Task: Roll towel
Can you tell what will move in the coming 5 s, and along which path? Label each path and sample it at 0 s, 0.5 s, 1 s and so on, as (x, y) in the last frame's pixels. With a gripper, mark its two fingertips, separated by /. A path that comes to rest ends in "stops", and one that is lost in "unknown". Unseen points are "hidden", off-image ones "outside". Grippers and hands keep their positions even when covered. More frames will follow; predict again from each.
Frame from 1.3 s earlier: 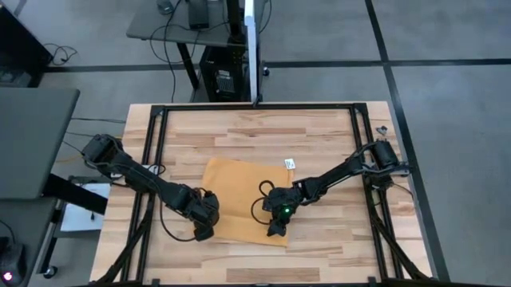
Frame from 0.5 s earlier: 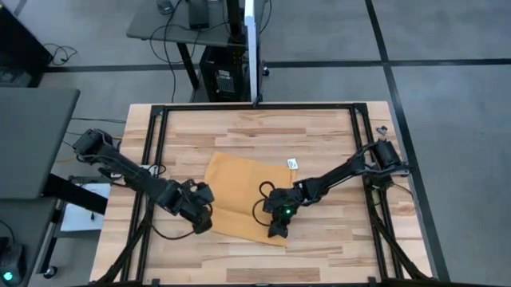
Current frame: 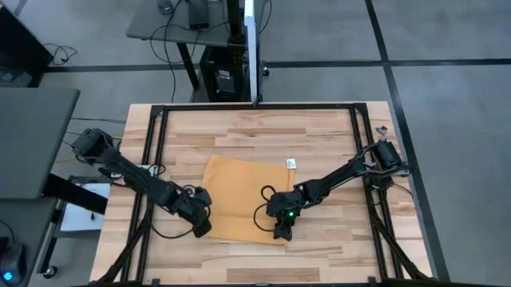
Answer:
robot's left gripper: (205, 216)/(207, 220) (211, 199)/(213, 205) (220, 190)/(223, 195) (220, 189)/(222, 193) (224, 185)/(226, 190) (212, 199)/(214, 204) (215, 195)/(218, 199) (218, 201)/(221, 205) (223, 180)/(226, 185) (215, 206)/(214, 217) (210, 234)/(211, 245)
robot's right gripper: (273, 238)/(274, 234) (271, 219)/(272, 215) (272, 221)/(276, 218) (276, 230)/(280, 227) (270, 217)/(272, 214) (268, 229)/(269, 224) (277, 203)/(280, 199) (284, 189)/(287, 185) (274, 182)/(275, 178) (281, 219)/(279, 206) (283, 239)/(282, 226)

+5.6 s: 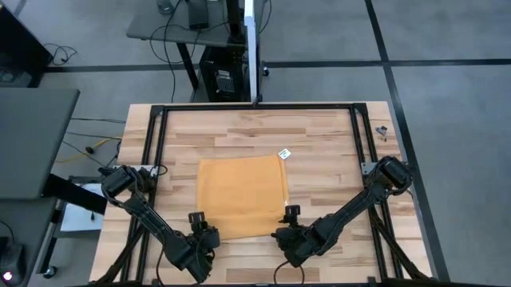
orange towel: (243, 198) (244, 197) (243, 195) (243, 194) (244, 193) (242, 190) (241, 187) (241, 192) (241, 203) (241, 210) (242, 201)
robot's left gripper: (210, 227)/(212, 237) (212, 231)/(213, 242) (211, 229)/(213, 239) (211, 221)/(213, 231) (212, 220)/(214, 230) (213, 219)/(214, 228) (213, 215)/(213, 222) (212, 220)/(212, 220) (206, 237)/(206, 237) (206, 236)/(206, 236) (208, 222)/(208, 222)
robot's right gripper: (279, 234)/(278, 221) (280, 235)/(279, 222) (279, 236)/(278, 223) (278, 234)/(277, 221) (275, 236)/(274, 224) (276, 226)/(275, 214) (275, 220)/(274, 210) (275, 219)/(275, 218) (276, 246)/(275, 246) (275, 246)/(275, 246) (273, 226)/(273, 226)

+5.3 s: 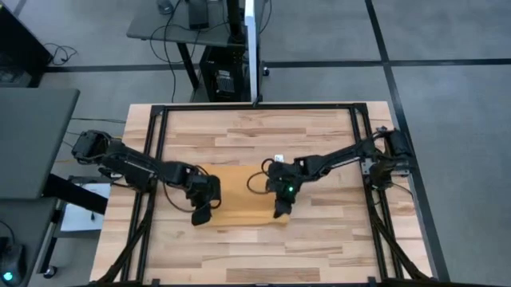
orange towel: (242, 196) (249, 187) (251, 181) (252, 181) (253, 176) (253, 174) stops
robot's left gripper: (211, 217)/(211, 217) (216, 203)/(216, 203) (217, 184)/(217, 184) (221, 180)/(221, 180) (223, 172)/(223, 173) (224, 163)/(225, 167) (219, 166)/(220, 170) (213, 170)/(214, 174) (217, 160)/(217, 164) (226, 153)/(227, 156) (223, 165)/(225, 168)
robot's right gripper: (275, 219)/(275, 219) (280, 214)/(280, 214) (278, 198)/(278, 198) (282, 199)/(282, 199) (281, 195)/(282, 194) (278, 172)/(280, 171) (275, 191)/(275, 188) (277, 196)/(279, 194) (275, 182)/(276, 180) (284, 173)/(288, 170) (285, 169)/(288, 166)

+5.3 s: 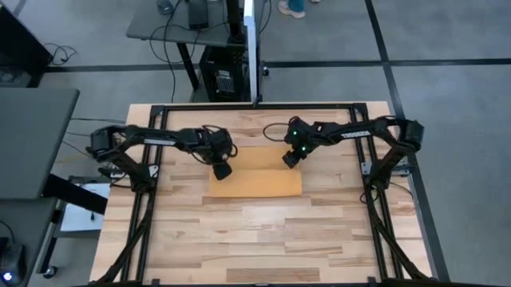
orange towel: (255, 171) (255, 171) (255, 171) (255, 171) (255, 171) (255, 171) (255, 170) (253, 168) (252, 163) (251, 172) (255, 195)
robot's left gripper: (224, 164)/(226, 167) (231, 131)/(233, 136) (222, 163)/(224, 175) (220, 191)/(220, 204) (220, 186)/(222, 198) (222, 185)/(224, 196) (223, 185)/(225, 196) (223, 185)/(225, 197) (226, 182)/(228, 189) (223, 197)/(223, 197) (219, 210)/(219, 210)
robot's right gripper: (285, 163)/(288, 161) (276, 142)/(278, 138) (289, 176)/(288, 163) (290, 205)/(290, 192) (286, 208)/(288, 195) (287, 204)/(287, 191) (290, 193)/(290, 181) (288, 185)/(286, 174) (285, 177)/(283, 169) (287, 184)/(287, 184) (293, 211)/(293, 211)

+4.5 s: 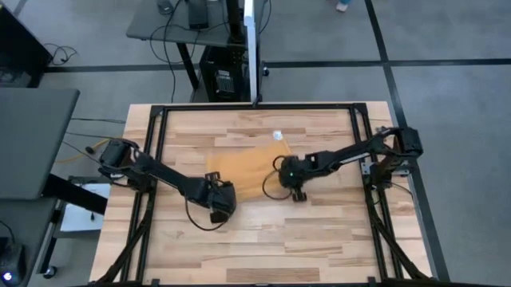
orange towel: (251, 172) (255, 195) (258, 199) (259, 194) (257, 190) (254, 184) (252, 181) (251, 181) (249, 178) (245, 170) (244, 167)
robot's left gripper: (223, 197)/(223, 197) (219, 210)/(219, 210) (220, 204)/(220, 204) (222, 199)/(222, 199) (220, 184)/(220, 184) (219, 179)/(220, 180) (221, 163)/(222, 167) (222, 180)/(223, 184) (213, 173)/(215, 176) (212, 155)/(214, 158) (219, 164)/(220, 168)
robot's right gripper: (287, 184)/(287, 184) (293, 211)/(293, 211) (294, 202)/(294, 202) (294, 200)/(294, 200) (290, 185)/(290, 185) (289, 175)/(290, 174) (288, 163)/(289, 161) (265, 179)/(265, 179) (270, 169)/(270, 169) (271, 161)/(271, 161) (261, 172)/(261, 172)

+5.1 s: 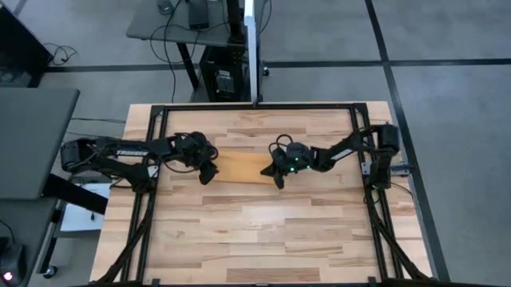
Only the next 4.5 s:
robot's left gripper: (218, 167)/(219, 171) (215, 171)/(216, 174) (221, 151)/(222, 155) (220, 143)/(220, 143) (218, 145)/(218, 146) (218, 146)/(218, 146) (218, 146)/(218, 146) (216, 149)/(216, 149) (226, 155)/(226, 155) (211, 167)/(211, 168)
robot's right gripper: (260, 172)/(260, 172) (262, 171)/(262, 171) (273, 149)/(273, 149) (284, 139)/(284, 139) (300, 152)/(300, 152) (310, 146)/(310, 146) (317, 154)/(317, 154) stops

